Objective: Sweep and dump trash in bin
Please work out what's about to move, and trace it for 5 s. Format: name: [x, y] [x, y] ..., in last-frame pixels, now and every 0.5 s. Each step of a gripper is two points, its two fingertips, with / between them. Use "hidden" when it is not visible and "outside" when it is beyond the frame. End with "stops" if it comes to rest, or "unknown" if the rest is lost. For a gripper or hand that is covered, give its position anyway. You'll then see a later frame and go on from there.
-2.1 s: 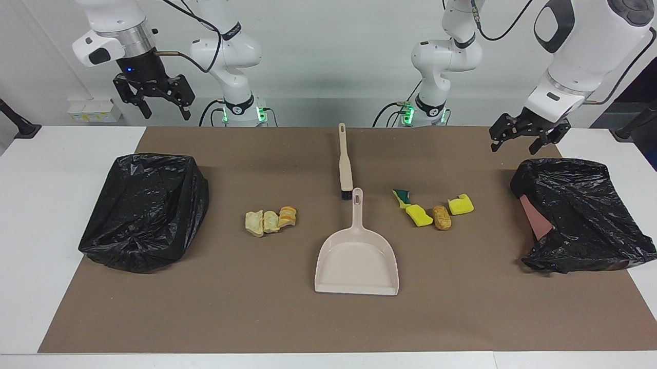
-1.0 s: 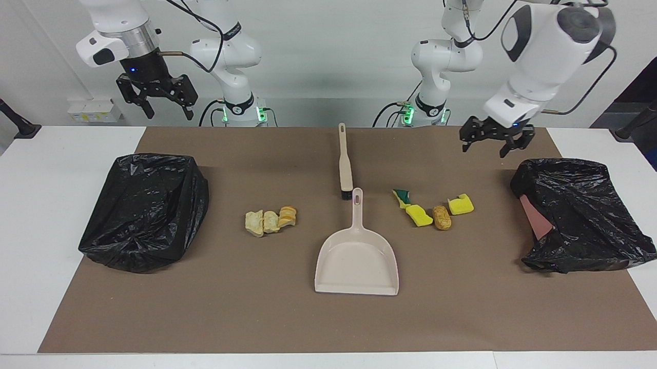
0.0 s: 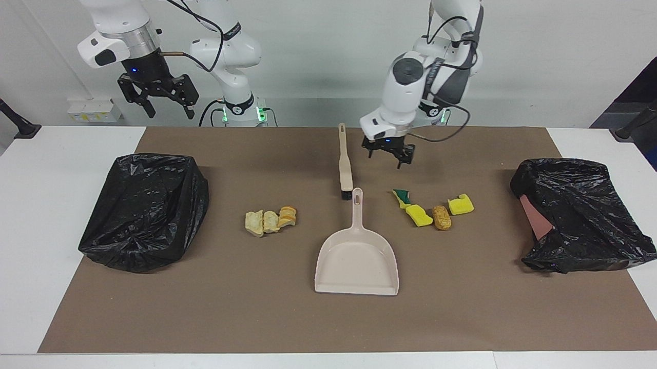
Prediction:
beige hand brush: [345, 162] [345, 162] [345, 162] [347, 162] [356, 164] [390, 173] [450, 183] [476, 189] [478, 194] [463, 195] [459, 194]
beige dustpan: [356, 253] [356, 253] [356, 253] [356, 253] [356, 253] [356, 253] [356, 253] [356, 253] [356, 253] [357, 252] [360, 240]
square yellow sponge piece: [461, 205] [461, 205] [461, 205] [461, 205] [461, 205] [461, 205] [461, 205] [461, 205] [457, 205] [443, 203] [439, 202]
robot's left gripper: [370, 157]/[396, 166] [334, 142]/[359, 149] [333, 147]/[357, 151] [334, 149]/[352, 152] [345, 150]/[352, 150] [379, 158]/[386, 157] [442, 171]/[449, 170] [482, 176]/[489, 176] [470, 182]/[477, 181] [453, 182]/[460, 182] [449, 181]/[456, 181]
robot's right gripper: [154, 116]/[190, 117] [154, 113]/[190, 115] [155, 114]/[191, 115] [167, 121]/[203, 120] [172, 129]/[207, 128] [210, 153]/[244, 154] [285, 184]/[316, 187] [339, 205]/[369, 207] [344, 214]/[371, 215] [352, 215]/[361, 215] [320, 199]/[327, 193]

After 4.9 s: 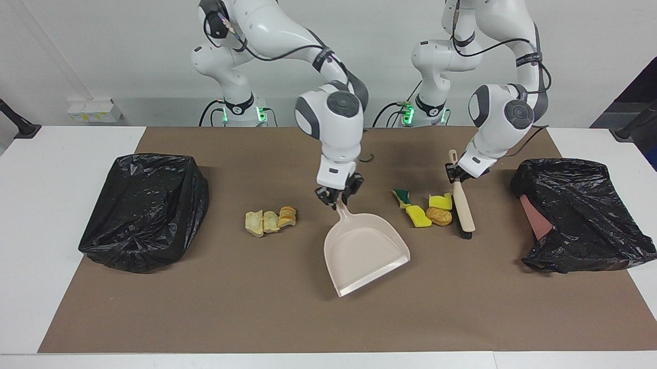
beige hand brush: [461, 195] [452, 193] [443, 191] [421, 188] [378, 181] [384, 177] [403, 176] [400, 170] [371, 157] [360, 156] [357, 154]
beige dustpan: [362, 246] [352, 216] [345, 198] [352, 196] [354, 197] [352, 198] [342, 200] [290, 195] [222, 191] [151, 177] [123, 168]
green and yellow sponge piece: [401, 198] [401, 198] [402, 198] [386, 195] [353, 186] [348, 187] [338, 187] [287, 179] [221, 174] [151, 163] [130, 156]
long yellow sponge piece: [418, 215] [414, 215] [408, 216] [389, 223] [359, 215] [357, 218] [345, 221] [283, 217] [210, 214] [142, 199] [128, 193]
square yellow sponge piece: [440, 202] [433, 201] [424, 199] [403, 195] [363, 186] [362, 188] [354, 190] [306, 184] [238, 180] [169, 168] [149, 160]
brown oval bread roll: [438, 215] [434, 215] [427, 214] [403, 212] [358, 202] [351, 202] [340, 204] [283, 198] [211, 194] [144, 180] [135, 177]
robot's left gripper: [451, 182]/[459, 182] [438, 179]/[445, 179] [425, 177]/[432, 177] [398, 174]/[405, 175] [368, 164]/[374, 166] [373, 159]/[380, 161] [396, 160]/[403, 160] [392, 156]/[399, 156] [362, 141]/[369, 141] [353, 144]/[360, 143] [353, 152]/[377, 150]
robot's right gripper: [327, 205]/[336, 200] [309, 184]/[312, 176] [312, 184]/[314, 177] [319, 186]/[321, 179] [319, 186]/[322, 179] [319, 186]/[322, 179] [308, 186]/[312, 178] [249, 170]/[256, 163] [174, 166]/[181, 159] [97, 150]/[105, 143] [61, 140]/[67, 132]

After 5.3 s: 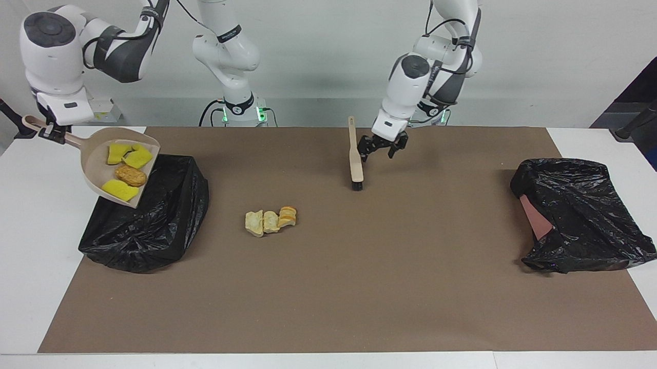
beige dustpan: [109, 164] [100, 162] [101, 158] [147, 163] [197, 174] [255, 200] [315, 225] [366, 242] [375, 252] stops
green and yellow sponge piece: [118, 153] [137, 165] [141, 167] [135, 169] stops
long yellow sponge piece: [120, 190] [138, 203] stops
square yellow sponge piece: [139, 156] [153, 173] stops
brown oval bread roll: [130, 175] [170, 181] stops
robot's left gripper: [372, 167]/[396, 164] [422, 194]/[450, 194] [475, 193]/[507, 196] [505, 168]/[539, 170] [511, 148]/[545, 149] [511, 140]/[545, 140] [510, 137]/[544, 138] [508, 137]/[543, 138] [505, 135]/[539, 137] [494, 142]/[528, 145] [462, 167]/[495, 172]
robot's right gripper: [58, 142]/[63, 133] [52, 140]/[57, 131] [59, 120]/[66, 111] [91, 108]/[100, 101] [164, 127]/[175, 123] [236, 153]/[247, 152] [312, 184]/[322, 185] [361, 205]/[371, 205] [364, 213]/[376, 213] [355, 202]/[384, 201] [342, 158]/[371, 157]

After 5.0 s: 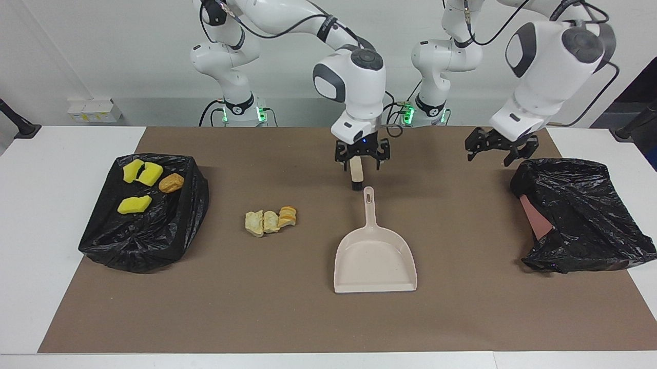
beige hand brush: [355, 154] [355, 154] [355, 154] [355, 154] [350, 155] [320, 163] [270, 177] [232, 192] [250, 196] [284, 193] [317, 190]
beige dustpan: [375, 252] [375, 252] [375, 252] [375, 252] [375, 254] [384, 257] [399, 253] [401, 238] [389, 219] [375, 212] [361, 213]
pale bread piece: [255, 222] [255, 222] [255, 222] [255, 222] [255, 222] [255, 222] [255, 222] [255, 222] [273, 218] [301, 213] [333, 215]
pale bread piece: [271, 221] [271, 221] [271, 221] [271, 221] [271, 221] [271, 221] [271, 221] [271, 221] [287, 217] [312, 209] [336, 199]
orange-crusted bread piece: [287, 216] [287, 216] [287, 216] [287, 216] [287, 216] [287, 216] [287, 216] [287, 216] [299, 213] [320, 210] [347, 212]
robot's left gripper: [464, 165]/[498, 170] [422, 195]/[453, 202] [378, 204]/[407, 209] [357, 206]/[382, 209] [365, 212]/[374, 212] [385, 214]/[395, 216] [421, 206]/[430, 211] [440, 202]/[445, 211] [434, 197]/[438, 206] [410, 193]/[413, 201] [397, 195]/[400, 203]
robot's right gripper: [343, 160]/[372, 159] [343, 137]/[367, 136] [339, 136]/[361, 135] [346, 139]/[359, 138] [348, 141]/[354, 141] [319, 140]/[326, 140] [259, 156]/[266, 157] [218, 173]/[226, 173] [244, 174]/[251, 174] [278, 174]/[284, 173] [322, 168]/[329, 167]

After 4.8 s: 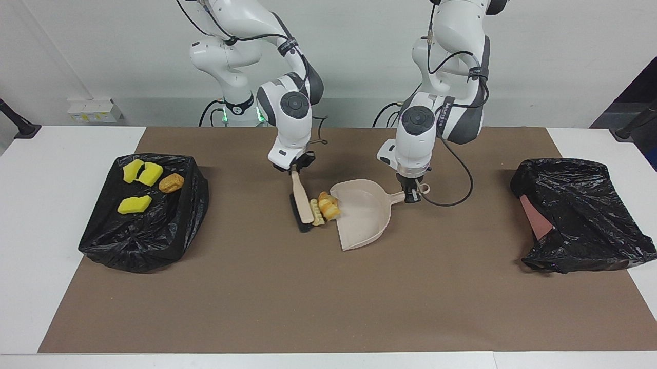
beige hand brush: [300, 192] [335, 189] [318, 174] [315, 150] [326, 151] [328, 156] stops
beige dustpan: [368, 211] [353, 215] [366, 220] [399, 225] [415, 223] [495, 203] [562, 192] [614, 189] [629, 193] [627, 190] [600, 193]
pale bread piece: [316, 212] [351, 217] [363, 223] [396, 229] [412, 228] [491, 207] [556, 192] [590, 189] [570, 194] [562, 195] [562, 195]
pale bread piece: [325, 203] [348, 195] [358, 198] [391, 202] [407, 200] [483, 181] [544, 171] [584, 169] [564, 192] [552, 203] [552, 203]
orange-crusted bread piece: [332, 210] [362, 214] [376, 221] [410, 228] [424, 228] [506, 208] [574, 194] [622, 189] [599, 213] [584, 224] [584, 224]
robot's left gripper: [403, 194]/[406, 202] [391, 197]/[394, 205] [416, 208]/[419, 217] [452, 214]/[455, 224] [502, 202]/[505, 212] [562, 185]/[566, 194] [627, 162]/[633, 171] outside outside outside [646, 166]/[653, 176]
robot's right gripper: [300, 173]/[307, 171] [325, 167]/[332, 165] [299, 135]/[307, 133] [319, 128]/[327, 128] [325, 136]/[332, 136] [321, 141]/[332, 140] [309, 152]/[336, 152] [266, 167]/[297, 168] [196, 155]/[231, 156] [153, 119]/[191, 122] [150, 112]/[187, 116]

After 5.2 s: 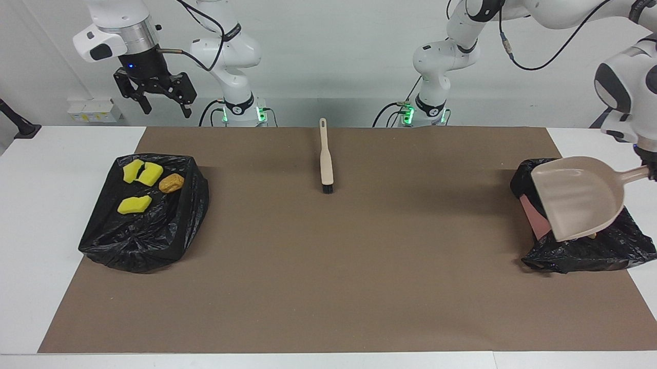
beige dustpan: [585, 196] [501, 211] [441, 225] [410, 228] [355, 223] [344, 227] [332, 232] stops
robot's left gripper: [621, 174]/[627, 185] [550, 182]/[556, 192] [477, 188]/[485, 195] [404, 180]/[413, 184] [352, 181]/[361, 183] [332, 192]/[341, 192] [325, 196]/[345, 197] [368, 209]/[396, 208] [430, 218]/[461, 219] [488, 200]/[521, 202] [521, 165]/[555, 164]

